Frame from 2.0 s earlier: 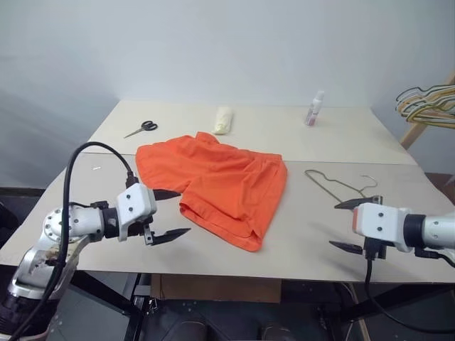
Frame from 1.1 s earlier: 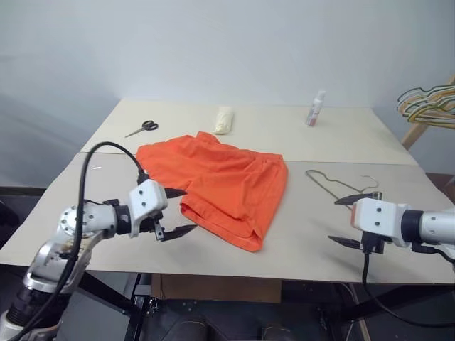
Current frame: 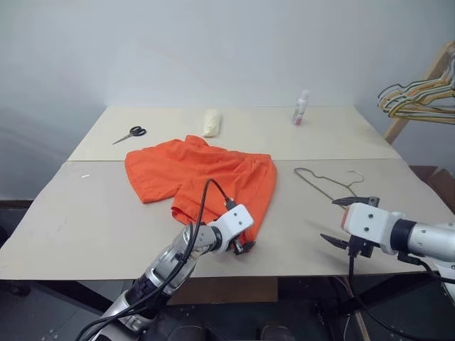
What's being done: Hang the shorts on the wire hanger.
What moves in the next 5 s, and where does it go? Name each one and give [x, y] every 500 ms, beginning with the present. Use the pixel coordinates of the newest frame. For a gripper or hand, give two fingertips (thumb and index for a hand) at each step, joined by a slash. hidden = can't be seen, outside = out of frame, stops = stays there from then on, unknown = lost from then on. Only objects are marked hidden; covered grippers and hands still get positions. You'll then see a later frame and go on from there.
orange shorts: [205, 185] [200, 188] [194, 191] [191, 193] [191, 193] [204, 195] [220, 199] [213, 210] [213, 212] [208, 212] [200, 216]
green wire hanger: [341, 197] [341, 197] [342, 197] [344, 198] [344, 198] [341, 197] [337, 196] [343, 198] [343, 198] [338, 196] [330, 193]
left gripper: [243, 221]/[255, 243] [225, 233]/[231, 241] [203, 236]/[207, 241] [186, 239]/[189, 242] [184, 239]/[187, 242] [171, 234]/[173, 238] [158, 232]/[159, 237] [148, 247]/[148, 254] [132, 217]/[132, 251] [212, 219]/[216, 250] [204, 228]/[213, 259]
right gripper: [332, 202]/[320, 234] [310, 194]/[302, 223] [283, 184]/[280, 209] [264, 178]/[263, 199] [260, 190]/[260, 195] [272, 208]/[271, 212] [284, 232]/[284, 236] [277, 245]/[277, 250] [284, 202]/[280, 233] [272, 165]/[256, 179] [255, 173]/[241, 189]

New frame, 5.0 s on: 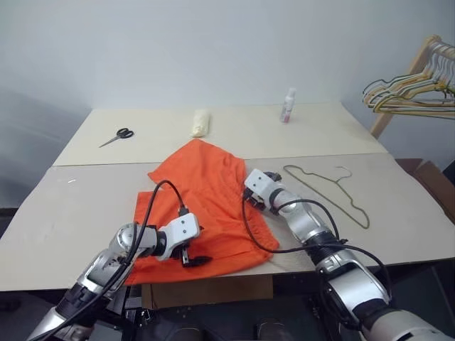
green wire hanger: [330, 193] [330, 193] [332, 193] [337, 195] [337, 195] [337, 196] [330, 192] [295, 166] [260, 140] [244, 130] [240, 131]
left gripper: [204, 228]/[213, 259] [204, 228]/[213, 259] [206, 220]/[215, 251] [208, 206]/[219, 236] [205, 194]/[216, 226] [210, 204]/[217, 239] [212, 201]/[219, 233] [217, 170]/[229, 187] [222, 139]/[240, 141] [231, 121]/[236, 120] [225, 118]/[229, 117]
right gripper: [255, 173]/[241, 189] [239, 178]/[233, 185] [257, 177]/[250, 185] [292, 176]/[279, 187] [331, 187]/[317, 202] [336, 191]/[323, 206] [326, 198]/[322, 202] [294, 184]/[290, 187] [261, 170]/[258, 172] [250, 163]/[244, 167] [255, 159]/[241, 172]

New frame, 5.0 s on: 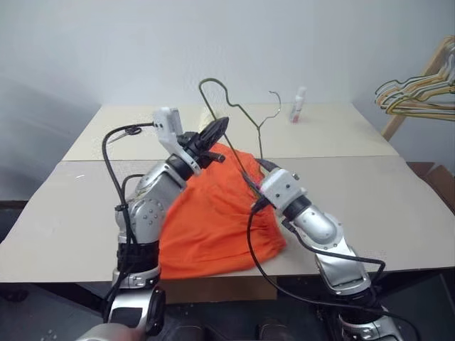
green wire hanger: [240, 131] [209, 130] [206, 116] [216, 122] [235, 116] [280, 143] [334, 245] [323, 239] [311, 232] [300, 227] [298, 227]
left gripper: [225, 118]/[229, 117] [176, 114]/[179, 116] [163, 99]/[167, 100] [173, 103]/[177, 105] [194, 135]/[200, 143] [215, 185]/[222, 208] [211, 207]/[211, 240] [210, 209]/[210, 242] [209, 210]/[208, 244] [208, 214]/[208, 247] [217, 214]/[221, 244]
right gripper: [255, 159]/[241, 172] [283, 174]/[277, 198] [252, 196]/[252, 214] [241, 198]/[242, 210] [248, 192]/[246, 196] [281, 212]/[280, 216] [343, 293]/[342, 298] [334, 284]/[333, 288] [326, 275]/[325, 279] [317, 269]/[316, 273] [317, 269]/[315, 272]

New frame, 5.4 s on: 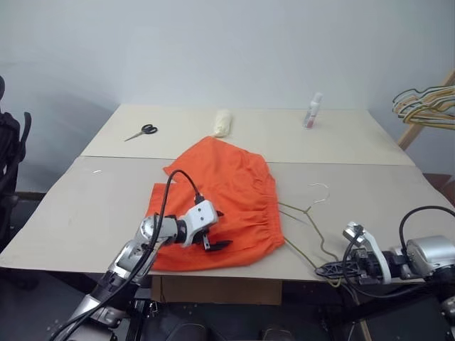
orange shorts: [211, 209] [209, 210] [208, 210] [209, 208] [210, 206] [204, 206] [197, 208] [196, 212] [196, 215] [193, 215] [186, 215]
green wire hanger: [296, 226] [294, 217] [283, 202] [279, 190] [277, 178] [262, 166] [245, 157] [240, 166] [237, 170] [234, 165] [222, 158]
left gripper: [224, 214]/[232, 242] [220, 226]/[225, 258] [220, 227]/[224, 259] [216, 200]/[225, 230] [212, 165]/[226, 193] [213, 133]/[221, 163] [218, 121]/[215, 152] [214, 140]/[213, 163] [209, 153]/[211, 170] [206, 154]/[209, 165] [193, 149]/[196, 160]
right gripper: [316, 269]/[315, 272] [313, 258]/[311, 261] [297, 239]/[295, 242] [291, 228]/[289, 231] [288, 220]/[287, 223] [281, 208]/[279, 211] [272, 198]/[270, 202] [272, 202]/[270, 205] [272, 204]/[269, 207] [287, 189]/[279, 205] [310, 210]/[293, 224]

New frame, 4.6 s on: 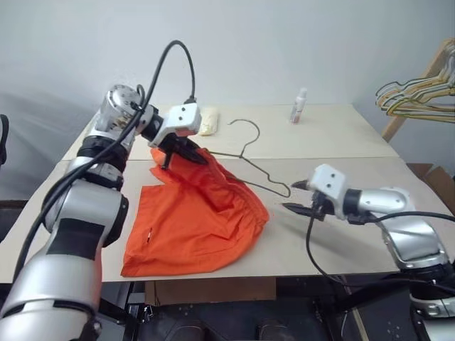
orange shorts: [193, 215] [186, 215] [185, 216] [189, 216] [206, 218] [211, 220] [223, 216] [241, 200] [244, 198] [243, 200] [244, 204]
green wire hanger: [233, 164] [221, 159] [219, 160] [217, 159] [217, 159] [215, 165] [219, 168] [232, 153] [238, 149] [240, 149] [246, 160]
left gripper: [205, 153]/[208, 163] [193, 149]/[195, 160] [191, 151]/[194, 162] [189, 151]/[191, 163] [186, 150]/[189, 162] [183, 154]/[187, 167] [187, 154]/[190, 165] [198, 139]/[201, 150] [204, 135]/[207, 146] [207, 134]/[210, 146] [213, 143]/[215, 155]
right gripper: [291, 185]/[282, 205] [299, 213]/[282, 225] [254, 225]/[240, 231] [256, 223]/[253, 226] [277, 215]/[274, 218] [284, 211]/[282, 215] [297, 198]/[295, 201] [306, 155]/[304, 160] [298, 148]/[293, 156] [292, 152]/[284, 167] [290, 158]/[281, 173]
human hand: outside outside [6, 110]/[4, 121] [7, 116]/[7, 129] [2, 127]/[4, 136] outside outside outside outside outside outside

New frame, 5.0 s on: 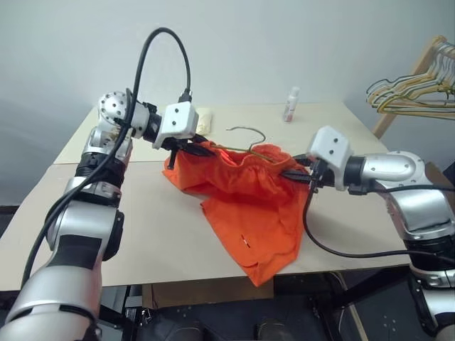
orange shorts: [244, 204] [245, 205] [258, 196] [323, 193] [391, 192] [409, 180] [423, 186] [423, 190] [424, 196] [424, 197] [427, 203]
green wire hanger: [246, 160] [248, 160] [267, 141] [370, 130] [448, 135] hidden hidden hidden hidden hidden hidden
left gripper: [213, 143]/[215, 155] [215, 142]/[218, 153] [213, 112]/[216, 141] [210, 95]/[224, 127] [231, 109]/[248, 139] [232, 113]/[252, 140] [234, 116]/[254, 144] [239, 117]/[259, 146] [245, 117]/[262, 150] [246, 117]/[263, 151] [213, 139]/[232, 165]
right gripper: [290, 158]/[281, 173] [285, 166]/[279, 175] [300, 161]/[295, 168] [384, 170]/[380, 177] [444, 165]/[441, 168] outside outside outside outside outside [407, 112]/[377, 119]

